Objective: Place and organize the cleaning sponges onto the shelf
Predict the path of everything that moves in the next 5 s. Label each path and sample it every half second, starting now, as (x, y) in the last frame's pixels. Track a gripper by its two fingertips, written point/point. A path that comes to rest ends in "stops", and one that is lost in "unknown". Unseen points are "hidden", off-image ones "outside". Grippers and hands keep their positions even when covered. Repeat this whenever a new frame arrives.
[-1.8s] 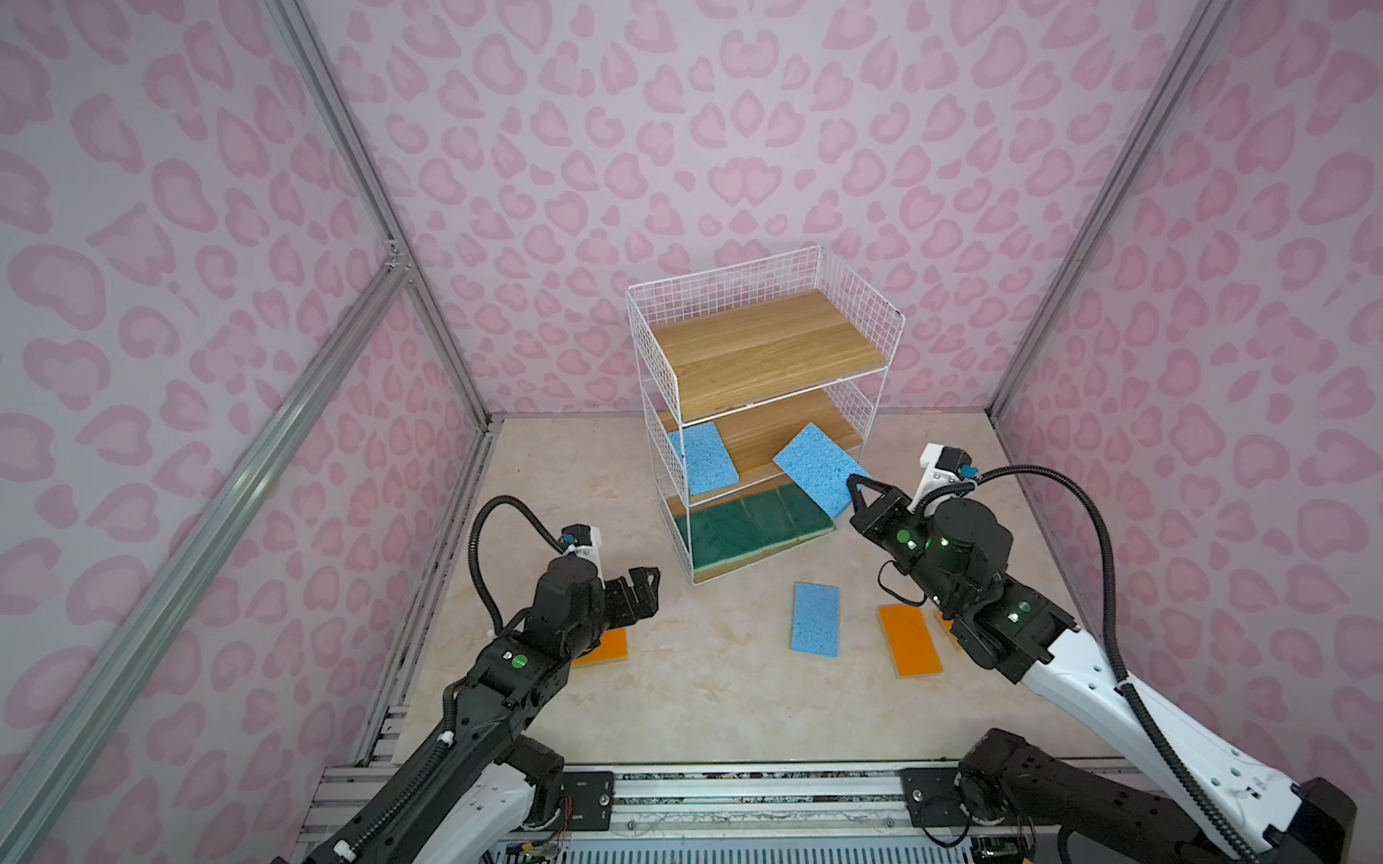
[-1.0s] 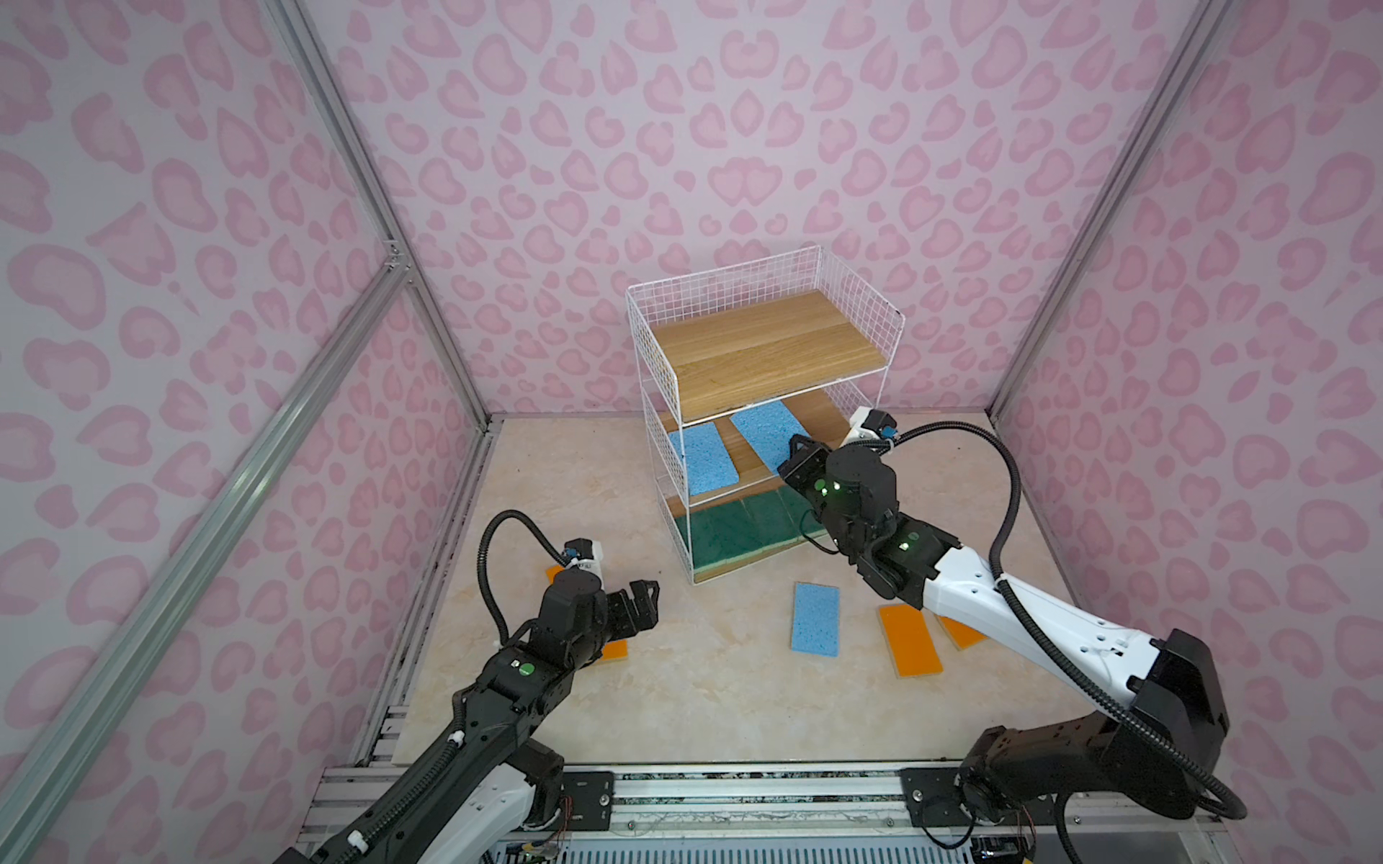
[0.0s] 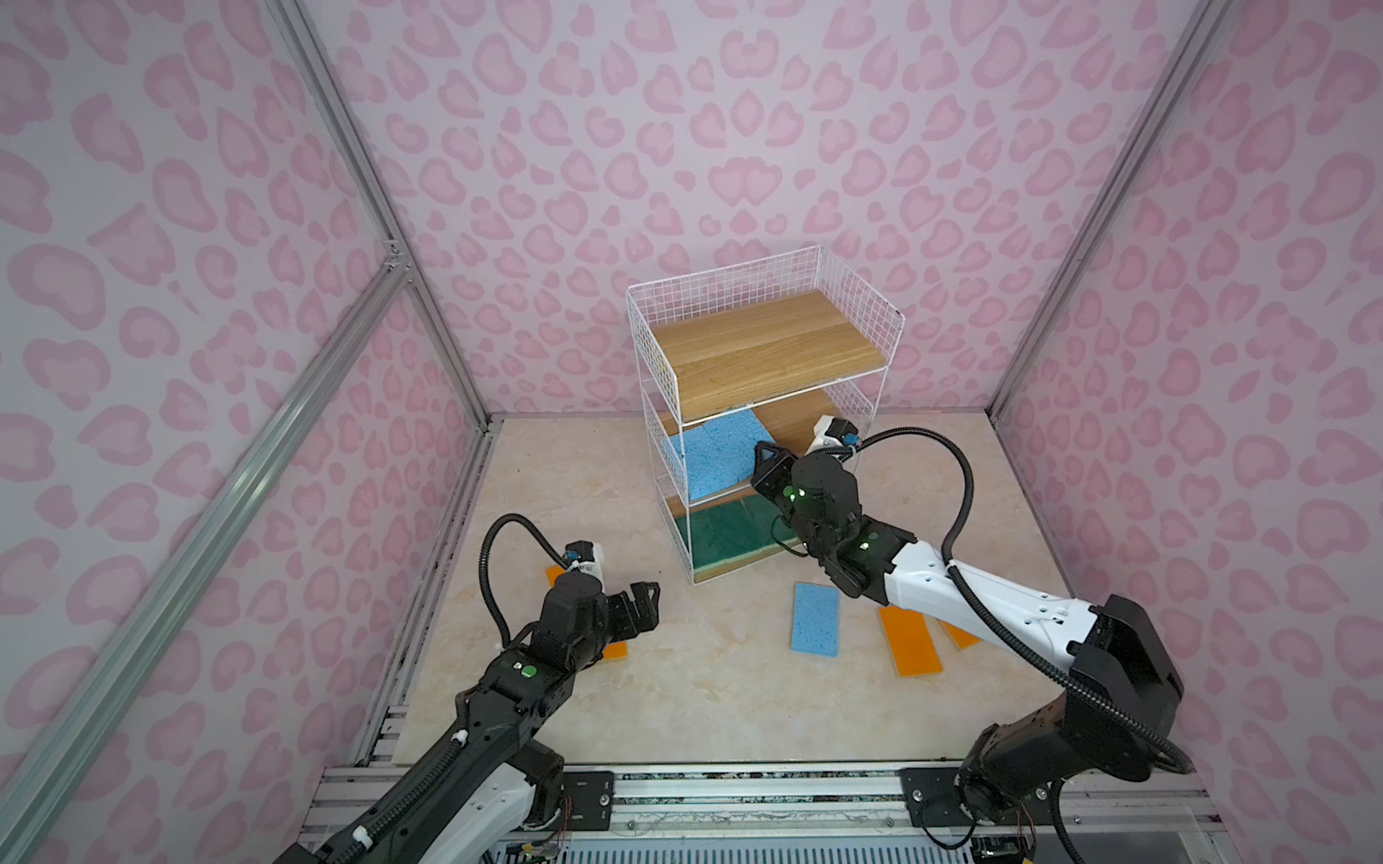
blue sponge: (815, 618) (815, 618) (815, 618) (815, 618) (815, 618) (815, 618) (815, 618) (815, 618) (818, 618) (790, 604) (725, 602)
robot's left gripper: (609, 598)/(657, 587) (609, 596)/(657, 585) (615, 596)/(663, 587) (635, 600)/(676, 597) (668, 609)/(709, 611) (713, 611)/(747, 614) (762, 615)/(796, 620) (787, 623)/(815, 627) (802, 627)/(804, 628) (779, 611)/(781, 611) (703, 579)/(704, 578)
robot's right gripper: (759, 444)/(767, 450) (742, 440)/(778, 459) (748, 450)/(796, 462) (758, 469)/(807, 476) (773, 482)/(821, 488) (814, 497)/(854, 505) (867, 516)/(900, 531) (880, 524)/(911, 541) (877, 531)/(907, 548) (854, 542)/(885, 554) (803, 556)/(833, 562)

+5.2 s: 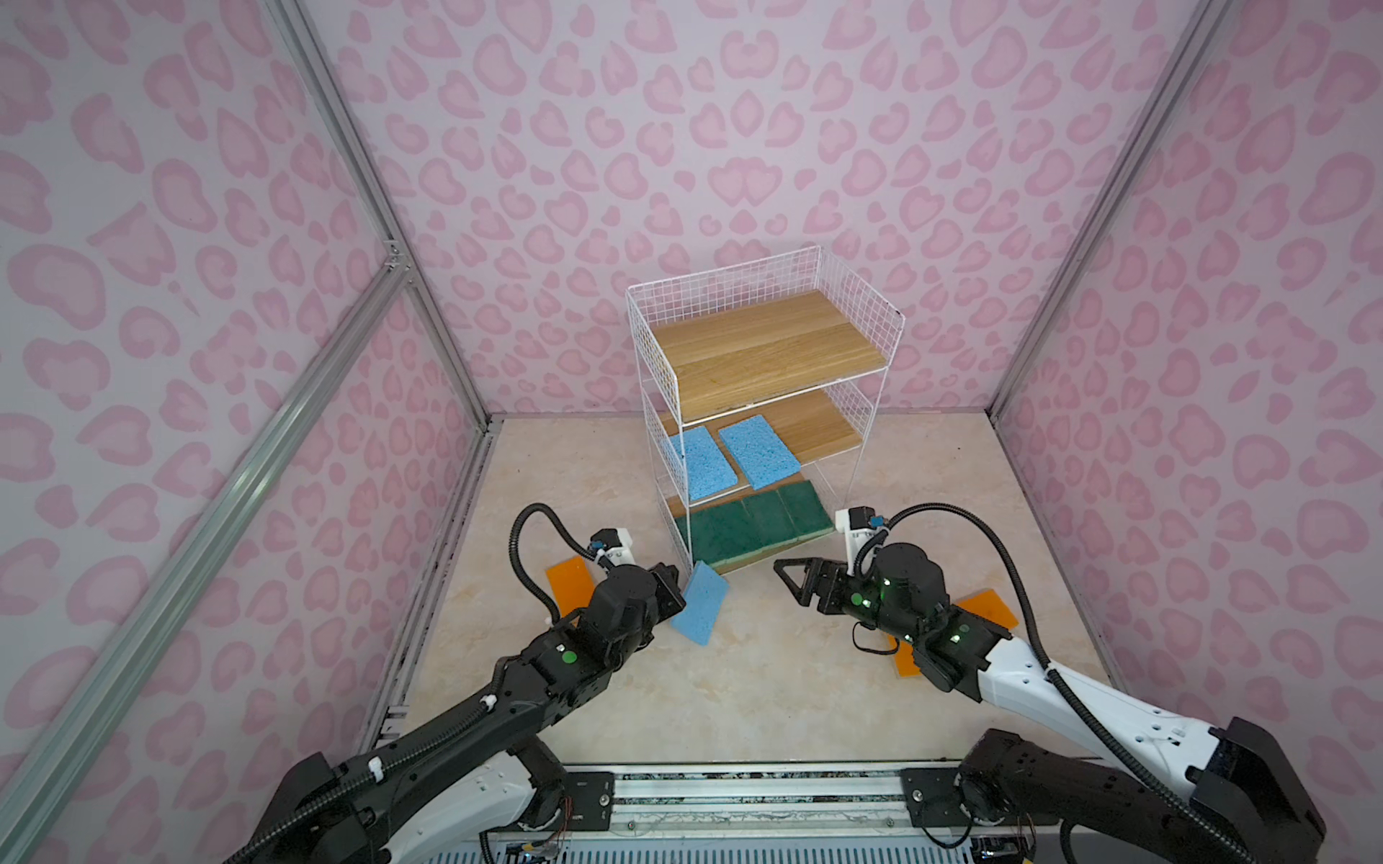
blue sponge: (696, 603) (702, 618) (705, 618) (707, 617) (721, 613) (746, 603) (750, 593) (752, 587) (756, 578) (779, 560) (820, 528)
robot's left gripper: (676, 569)/(677, 569) (672, 581)/(676, 580) (655, 628)/(678, 620) (670, 624)/(681, 620) (693, 611)/(694, 611) (716, 592)/(717, 592) (719, 581)/(720, 581) (721, 577)/(722, 577) (706, 575)/(733, 578) (682, 575)/(727, 578) (673, 580)/(718, 584)
robot's right gripper: (776, 564)/(805, 567) (749, 561)/(776, 564) (756, 562)/(785, 565) (763, 560)/(792, 564) (794, 551)/(823, 557) (788, 565)/(812, 565) (779, 577)/(791, 576) (779, 575)/(787, 575) (787, 566)/(788, 566) (815, 550)/(816, 550) (860, 526)/(860, 526)

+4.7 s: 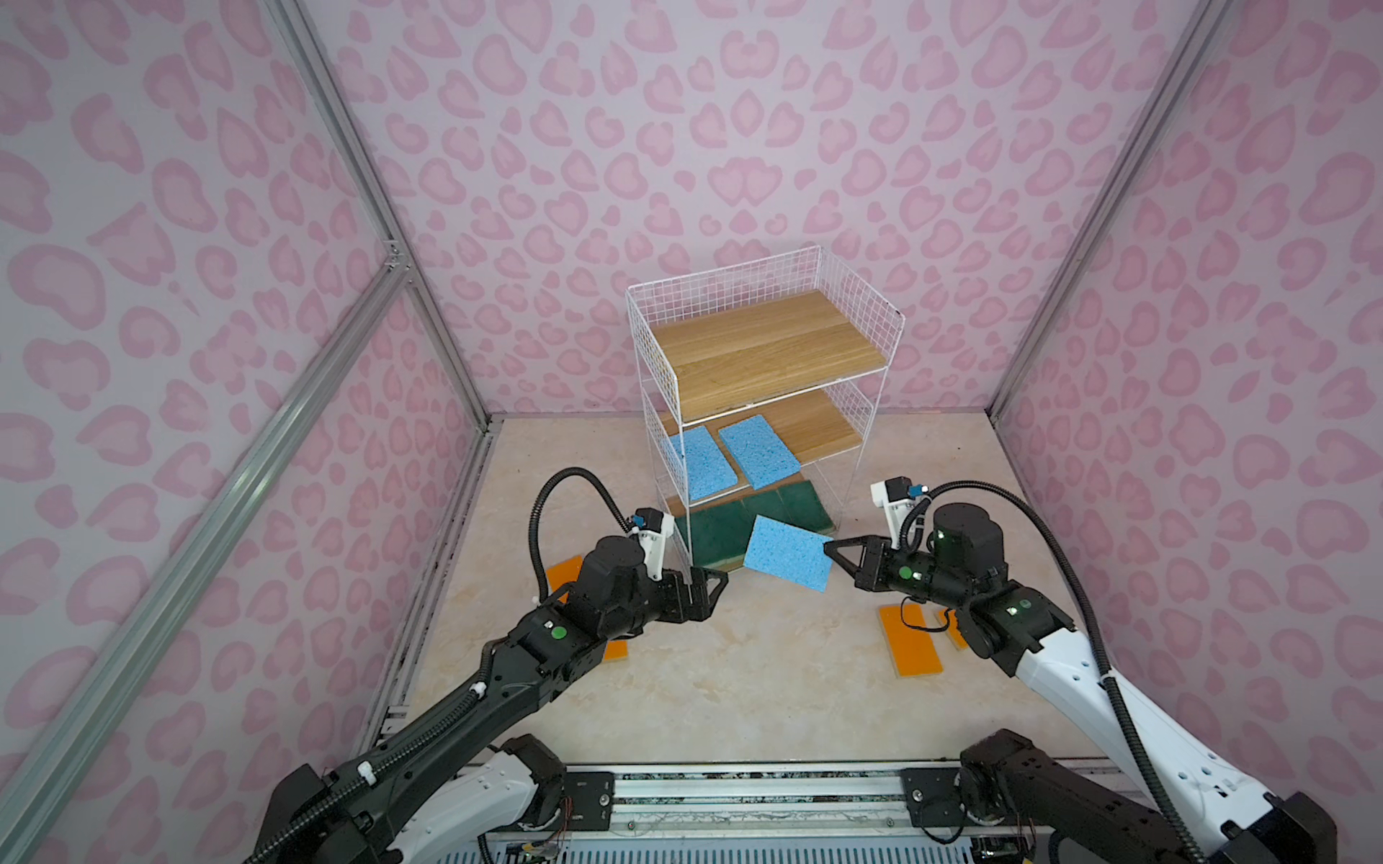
blue sponge: (789, 553) (841, 511) (871, 471) (865, 454) (853, 437) (834, 425) (816, 423) (800, 427) stops
robot's left gripper: (681, 575)/(727, 578) (665, 586)/(712, 589) (652, 592)/(702, 591) (640, 590)/(688, 585) (631, 594)/(679, 587) stops
robot's right gripper: (825, 546)/(826, 546) (883, 515)/(884, 515) (905, 484)/(906, 485) (898, 468)/(899, 469) (885, 450)/(886, 451) (861, 435)/(862, 436) (839, 428)/(840, 428) (822, 429)/(823, 430) (816, 431)/(817, 432) (801, 432)/(825, 447) (806, 439)/(835, 456)

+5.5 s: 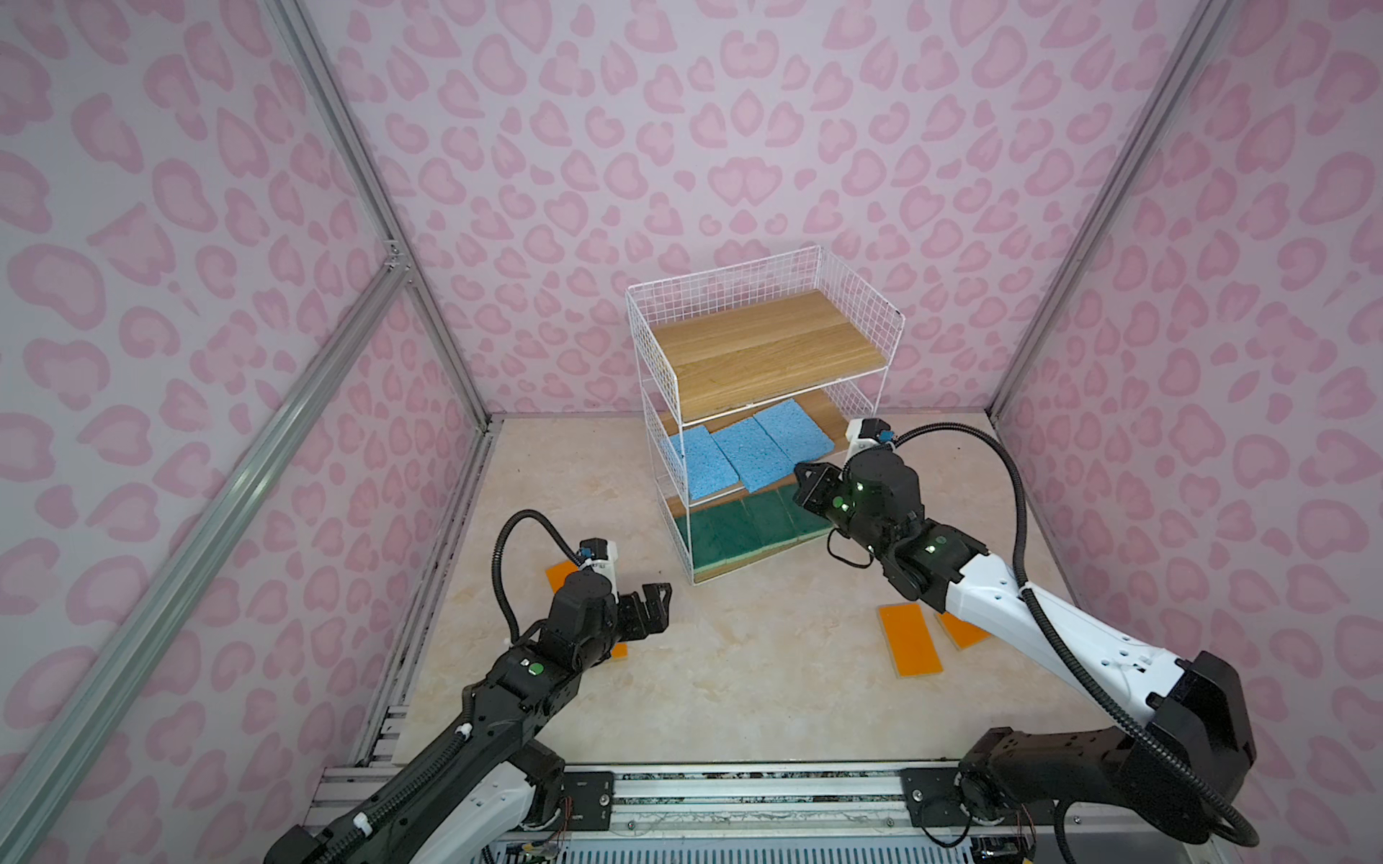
orange sponge: (592, 642) (592, 642) (592, 642) (592, 642) (593, 642) (593, 642) (594, 642) (604, 630) (616, 616) (651, 601) (680, 589)
robot's left gripper: (621, 594)/(669, 588) (620, 594)/(669, 587) (595, 596)/(646, 581) (553, 631)/(594, 595) (537, 652)/(576, 610) (538, 661)/(571, 619) (548, 649)/(579, 610) (568, 635)/(590, 610) (587, 622)/(589, 621) (615, 594)/(617, 593) (658, 569)/(660, 569)
robot's right gripper: (796, 467)/(798, 467) (780, 468)/(781, 469) (772, 470)/(793, 479) (786, 511)/(811, 515) (783, 545)/(808, 546) (782, 549)/(807, 550) (783, 549)/(808, 550) (784, 546)/(809, 548) (789, 548)/(814, 550) (787, 553)/(809, 553) (773, 571)/(794, 568)

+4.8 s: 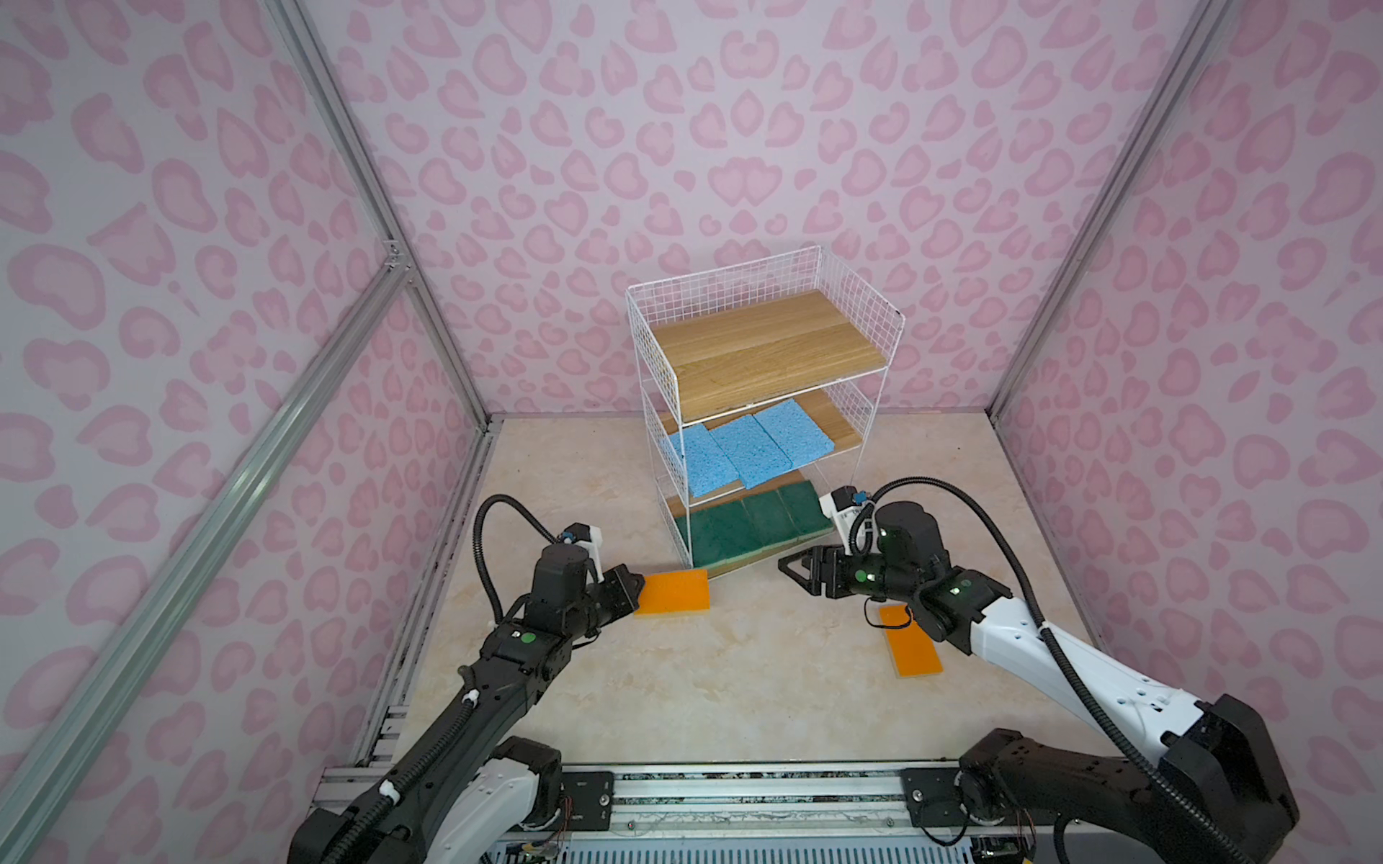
orange sponge: (672, 592) (691, 585) (711, 579) (724, 579) (735, 573) (761, 555) (773, 501) (774, 422) (750, 369) (711, 352) (699, 355)
robot's left gripper: (642, 580)/(643, 579) (671, 564)/(673, 563) (686, 558)/(688, 558) (701, 553)/(703, 553) (674, 549)/(716, 548) (640, 560)/(687, 554) (620, 572)/(668, 560) (613, 586)/(660, 571) (609, 595)/(656, 579) (598, 601)/(644, 579) (595, 603)/(640, 579)
robot's right gripper: (779, 564)/(801, 561) (766, 574)/(787, 572) (759, 567)/(776, 566) (756, 567)/(763, 566) (765, 562)/(766, 562) (801, 545)/(802, 545) (818, 496)/(819, 495) (826, 417)/(827, 417) (796, 372)/(798, 372) (747, 350)/(748, 350) (728, 366)/(730, 367)

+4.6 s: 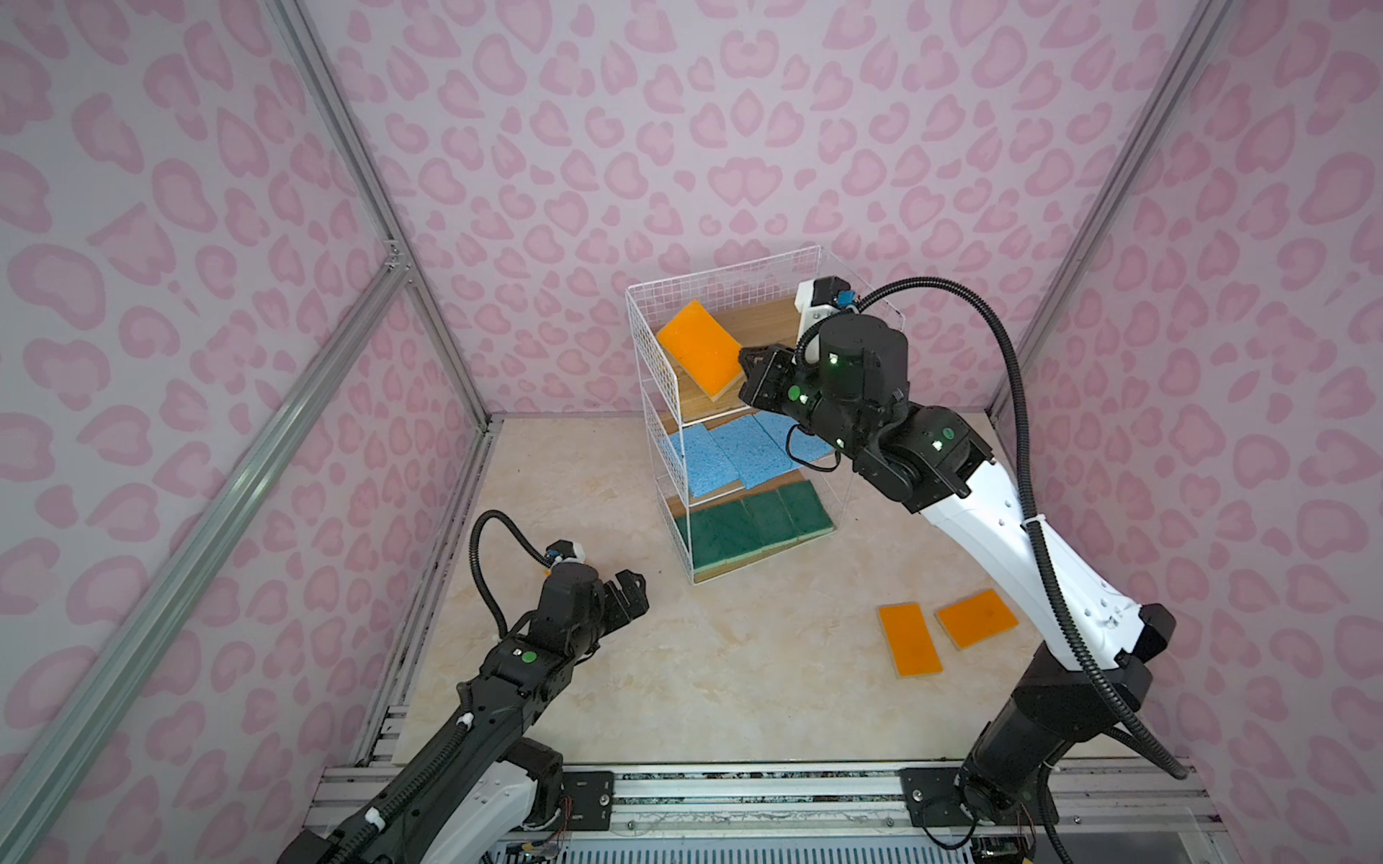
orange sponge: hidden hidden hidden (577, 581) (577, 581) (577, 581) (577, 580) (579, 569) (604, 570) (640, 585) (664, 584)
robot's left gripper: (597, 602)/(642, 579) (595, 603)/(640, 579) (587, 599)/(632, 574) (550, 614)/(591, 578) (536, 624)/(569, 589) (548, 617)/(570, 593) (563, 605)/(577, 590) (576, 586)/(577, 585) (593, 579)/(595, 578) (635, 604)/(637, 603) (657, 601)/(659, 600)
robot's right gripper: (743, 353)/(745, 353) (722, 367)/(730, 370) (709, 364)/(742, 374) (762, 385)/(801, 389) (819, 466)/(851, 469) (821, 492)/(849, 495) (826, 494)/(853, 498) (823, 498)/(850, 502) (798, 532)/(825, 534) (760, 572)/(789, 570) (735, 592)/(759, 590)

